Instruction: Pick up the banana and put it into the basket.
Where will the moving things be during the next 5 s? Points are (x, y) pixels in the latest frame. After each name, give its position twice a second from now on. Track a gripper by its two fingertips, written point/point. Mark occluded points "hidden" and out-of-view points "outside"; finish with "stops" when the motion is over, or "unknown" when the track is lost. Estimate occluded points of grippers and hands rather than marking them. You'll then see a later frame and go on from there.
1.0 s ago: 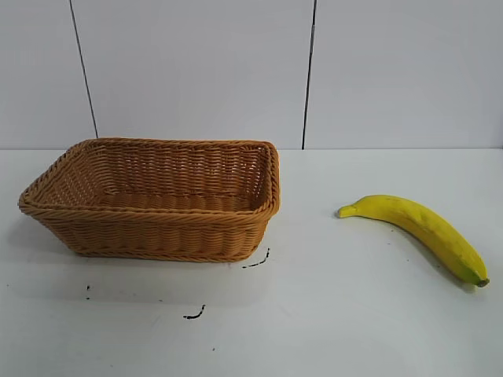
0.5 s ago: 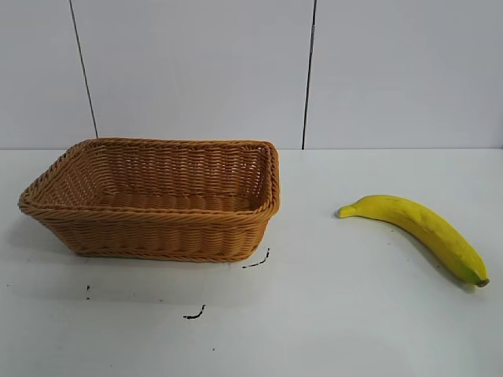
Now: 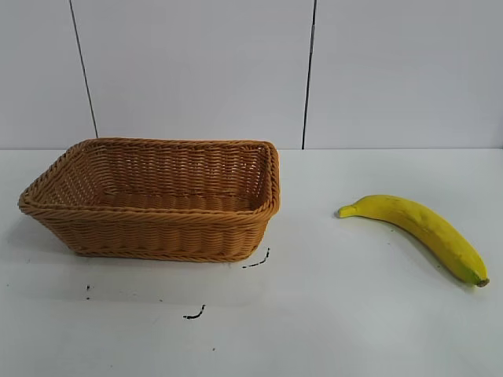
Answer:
yellow banana: (424, 229) (424, 229) (424, 229) (424, 229) (424, 229) (424, 229) (424, 229) (430, 224) (422, 122) (355, 88) (257, 88)
robot's right gripper: outside outside (471, 89)/outside (422, 105)/(460, 94) (412, 154)/(448, 144) (395, 217)/(430, 206) (393, 234)/(427, 223) (416, 228)/(433, 223) (405, 120)/(423, 117) (360, 97)/(377, 94) (234, 86)/(249, 80)

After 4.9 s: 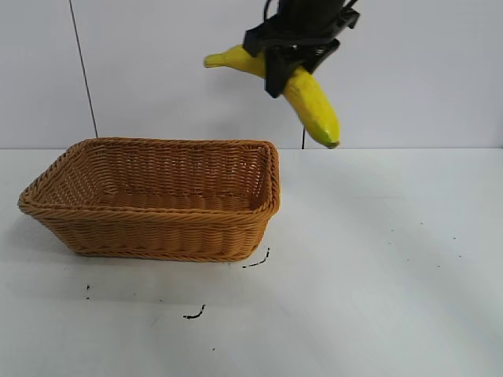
yellow banana: (288, 86) (161, 95) (163, 160) (141, 184) (151, 192) stops
robot's right gripper: (272, 91)/(288, 86) (146, 103)/(160, 91) (155, 165)/(166, 151) (144, 172)/(169, 144) (154, 121)/(195, 110) (290, 108)/(327, 107) (392, 109)/(432, 110) (420, 97)/(465, 99) outside outside outside

